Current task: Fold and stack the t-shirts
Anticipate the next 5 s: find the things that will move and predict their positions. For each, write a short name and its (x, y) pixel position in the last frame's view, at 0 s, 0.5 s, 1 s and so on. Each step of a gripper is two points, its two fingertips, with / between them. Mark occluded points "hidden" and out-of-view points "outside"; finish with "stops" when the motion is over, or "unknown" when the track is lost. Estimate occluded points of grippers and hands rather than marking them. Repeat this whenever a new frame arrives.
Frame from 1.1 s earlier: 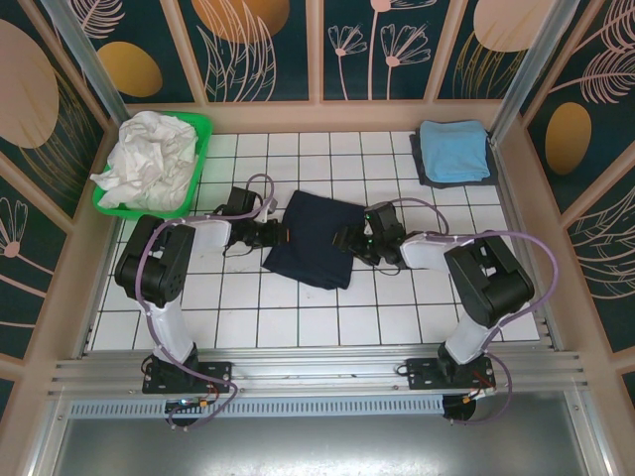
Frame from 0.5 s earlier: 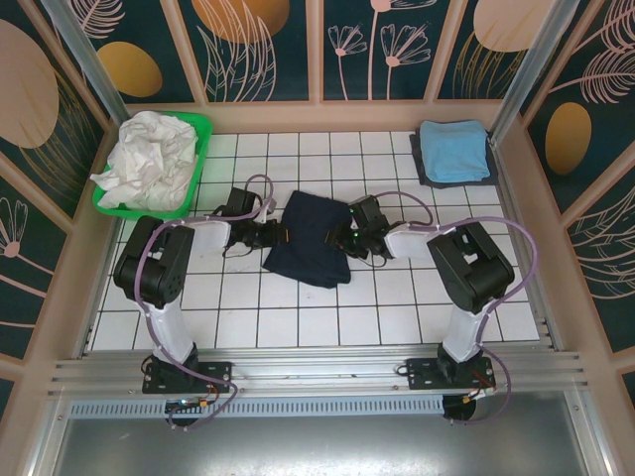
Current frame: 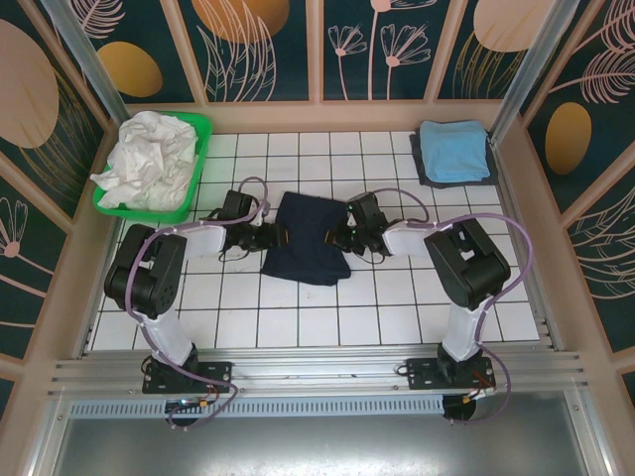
folded navy t-shirt: (311, 239) (326, 224) (374, 188) (412, 162) (431, 153) (446, 148) (460, 148) (462, 150) (462, 152) stops
robot's left gripper: (251, 237)/(264, 230) (231, 232)/(249, 221) stops
robot's right gripper: (344, 237)/(345, 238) (359, 212)/(361, 212) (394, 190)/(395, 190) (432, 135)/(433, 135) (455, 136)/(456, 135) (473, 142)/(474, 143) (503, 141)/(504, 141) (496, 138)/(506, 141) (493, 157)/(518, 165) (488, 148)/(517, 156) (461, 128)/(488, 135)

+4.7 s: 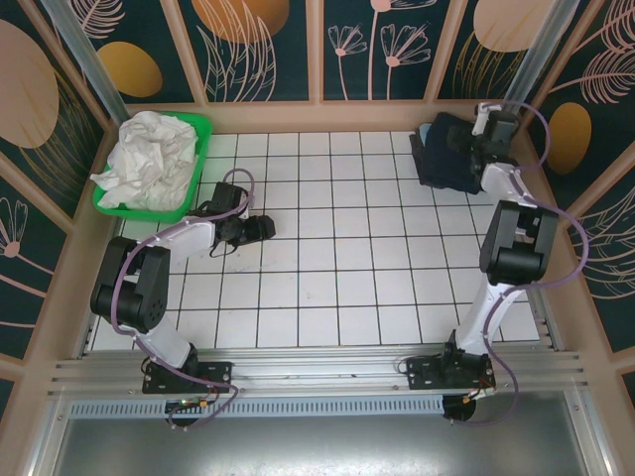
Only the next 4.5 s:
robot's left gripper: (229, 232)/(248, 222) (230, 232)/(248, 222) (230, 233)/(248, 223) (223, 225)/(248, 211) (167, 208)/(197, 185) (142, 259)/(171, 234) (143, 240)/(171, 215) (140, 237)/(166, 213) (145, 232)/(173, 210) (145, 232)/(173, 210)
robot's right gripper: (474, 137)/(500, 143) (455, 144)/(484, 150) (456, 143)/(488, 149) (449, 150)/(480, 156) (454, 167)/(489, 178) (462, 235)/(495, 251) (468, 218)/(500, 235) (445, 214)/(478, 224) (448, 218)/(480, 231) (449, 216)/(481, 230)

